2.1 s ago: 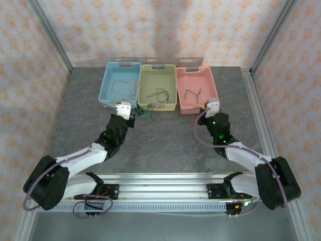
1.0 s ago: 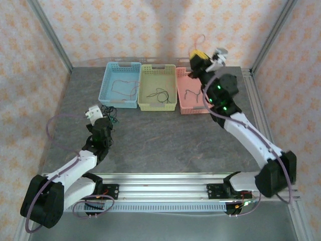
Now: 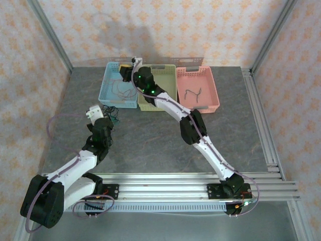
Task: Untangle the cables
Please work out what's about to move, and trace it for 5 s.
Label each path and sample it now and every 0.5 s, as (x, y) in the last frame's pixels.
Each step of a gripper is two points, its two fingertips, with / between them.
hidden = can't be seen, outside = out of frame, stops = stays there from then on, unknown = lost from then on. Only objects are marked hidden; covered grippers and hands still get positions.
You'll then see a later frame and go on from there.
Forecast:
black cable: (110, 111) (122, 113) (133, 116) (145, 118) (145, 118) (145, 118) (146, 118) (146, 117) (146, 117) (149, 117) (160, 110)
black cable: (111, 112) (122, 114) (134, 117) (145, 119) (145, 119) (145, 119) (145, 119) (145, 118) (145, 118) (147, 118) (143, 112)
black cable: (109, 111) (121, 113) (132, 115) (143, 117) (144, 117) (143, 118) (144, 118) (144, 118) (144, 117) (145, 117) (140, 111)
green cable: (114, 118) (124, 123) (135, 127) (145, 131) (146, 130) (143, 129) (146, 129) (146, 129) (146, 128) (148, 129) (152, 122)
robot's left gripper: (97, 112)/(97, 112) (110, 108)/(110, 108) (133, 110)/(133, 110) (134, 110)/(134, 110) (136, 111)/(136, 111) (136, 111)/(136, 111) (136, 111)/(136, 111) (136, 111)/(136, 111) (136, 111)/(136, 111) (136, 111)/(136, 111) (126, 107)/(126, 107)
robot's right gripper: (120, 66)/(121, 66) (138, 84)/(145, 81) (149, 117)/(152, 112) (151, 122)/(154, 116) (152, 116)/(155, 111) (152, 122)/(155, 115) (151, 124)/(154, 118) (148, 121)/(151, 115) (148, 120)/(150, 117) (152, 119)/(152, 119) (190, 105)/(190, 105)

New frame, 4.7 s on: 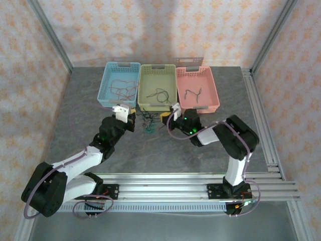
black cable: (151, 117) (166, 106) (192, 120) (194, 100) (185, 87) (158, 84) (155, 81) stops
black cable: (148, 117) (139, 108) (113, 111) (114, 112) (117, 112) (122, 112) (134, 112) (144, 111) (146, 111) (165, 100) (188, 82)
black cable: (145, 116) (136, 107) (109, 109) (111, 110) (113, 110) (117, 110) (128, 110) (139, 111) (140, 111) (130, 106) (117, 102)
green cable: (149, 129) (154, 117) (107, 110) (109, 110) (112, 110) (114, 110) (113, 111) (106, 113) (107, 113) (109, 110) (112, 107)
robot's left gripper: (134, 109)/(134, 109) (123, 107)/(123, 107) (97, 111)/(97, 111) (100, 111)/(100, 111) (104, 111)/(104, 111) (109, 109)/(109, 109) (124, 108)/(124, 108) (132, 105)/(132, 105) (135, 107)/(135, 107) (125, 107)/(125, 107) (103, 106)/(103, 106)
robot's right gripper: (161, 116)/(161, 115) (200, 105)/(201, 105) (228, 107)/(228, 107) (218, 71)/(218, 71) (181, 45)/(181, 45) (157, 66)/(162, 67) (157, 93)/(162, 89) (146, 119)/(149, 112) (145, 119)/(145, 117) (170, 104)/(170, 104) (198, 96)/(198, 96)

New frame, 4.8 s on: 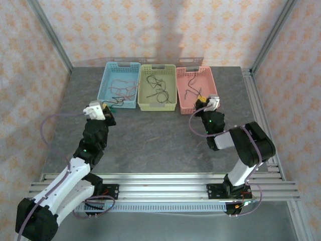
black cable: (194, 85) (180, 78) (167, 70) (159, 83) stops
black cable: (115, 101) (118, 103) (121, 104) (132, 101) (146, 96) (154, 95) (159, 95) stops
green cable: (111, 107) (112, 107) (113, 108) (117, 108) hidden hidden hidden hidden hidden (106, 118) hidden
robot's left gripper: (104, 104)/(104, 104) (107, 107)/(107, 107) (111, 107)/(111, 107) (119, 106)/(119, 106) (142, 79)/(142, 79) (129, 87)/(146, 86) (93, 120)/(109, 110) (98, 120)/(111, 114) (103, 119)/(112, 115) (108, 118)/(108, 118) (124, 113)/(124, 113)
robot's right gripper: (199, 97)/(199, 97) (191, 87)/(191, 87) (164, 81)/(164, 81) (159, 95)/(166, 93) (178, 95)/(185, 94) (180, 93)/(188, 91) (180, 93)/(188, 91) (180, 94)/(187, 92) (179, 94)/(187, 92) (178, 95)/(186, 93) (181, 95)/(189, 93)

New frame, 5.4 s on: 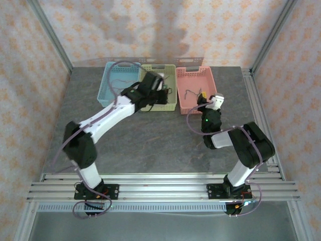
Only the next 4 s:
robot's left gripper: (164, 96)/(164, 96) (185, 92)/(196, 94) (152, 92)/(166, 94) (92, 115)/(108, 112) (94, 114)/(107, 112) (91, 108)/(104, 106) (103, 113)/(115, 113) (99, 113)/(116, 113) (99, 113)/(116, 113)
robot's right gripper: (205, 92)/(214, 94) (208, 92)/(216, 95) (208, 93)/(217, 95) (220, 103)/(229, 106) (223, 117)/(232, 119) (222, 111)/(232, 113) (221, 111)/(233, 114) (220, 109)/(237, 115) (220, 109)/(237, 115)

